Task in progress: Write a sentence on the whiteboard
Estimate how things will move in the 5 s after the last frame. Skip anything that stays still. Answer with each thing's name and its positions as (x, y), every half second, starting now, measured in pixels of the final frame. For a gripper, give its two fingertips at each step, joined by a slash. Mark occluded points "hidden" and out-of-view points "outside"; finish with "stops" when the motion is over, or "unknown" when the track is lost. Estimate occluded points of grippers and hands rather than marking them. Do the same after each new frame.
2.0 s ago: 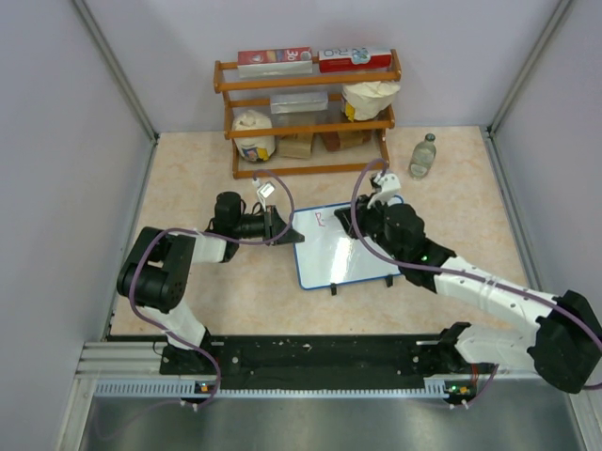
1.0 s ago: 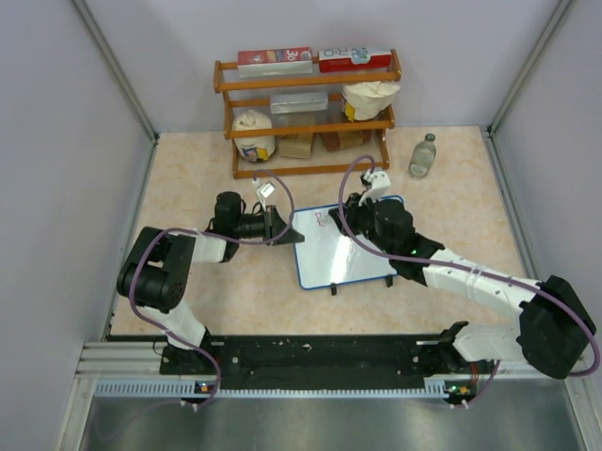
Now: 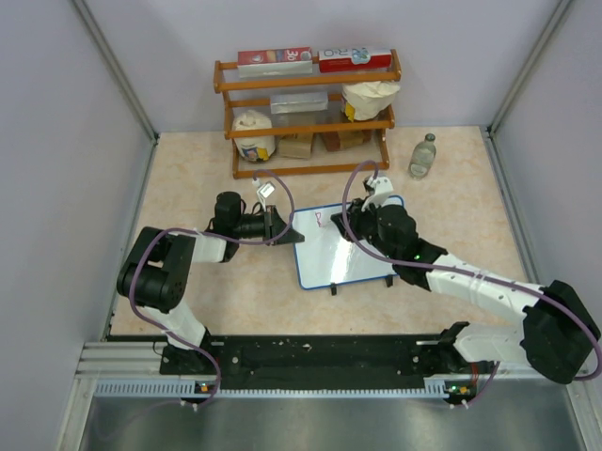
marker pen: (333, 219) (335, 220) (341, 208) (339, 210) (339, 212) (340, 214) (341, 215) (340, 212) (338, 209) (341, 206) (344, 206)
robot's right gripper: (333, 215)/(336, 215) (335, 216)/(338, 216) (345, 203)/(347, 203) (341, 206)/(343, 206) (341, 207)/(343, 206) (342, 213)/(344, 212) (344, 211)/(346, 211) (341, 202)/(343, 202) (340, 203)/(343, 203) (344, 199)/(346, 199) (348, 202)/(350, 202)

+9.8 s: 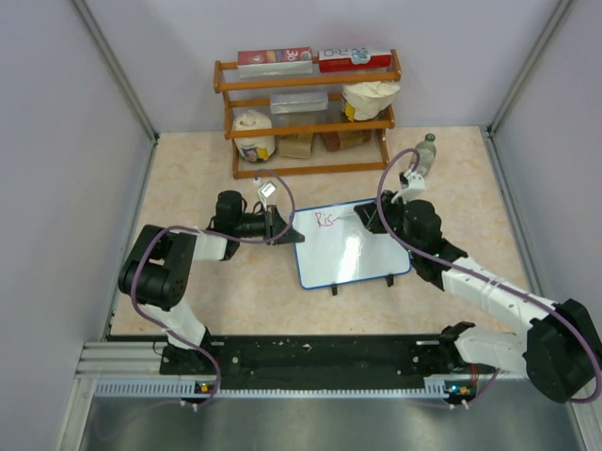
marker pen: (354, 210) (352, 208) (350, 209) (349, 211) (349, 213) (353, 214) (359, 207) (359, 212) (358, 214) (364, 209) (369, 209)
robot's right gripper: (357, 206)/(359, 206) (355, 203)/(357, 203) (352, 203)/(354, 203) (351, 204)/(353, 204) (352, 209)/(354, 209) (355, 210)/(357, 210) (362, 204)/(364, 204) (362, 207)/(364, 207) (361, 210)/(363, 210) (366, 203)/(368, 203) (372, 202)/(374, 202)

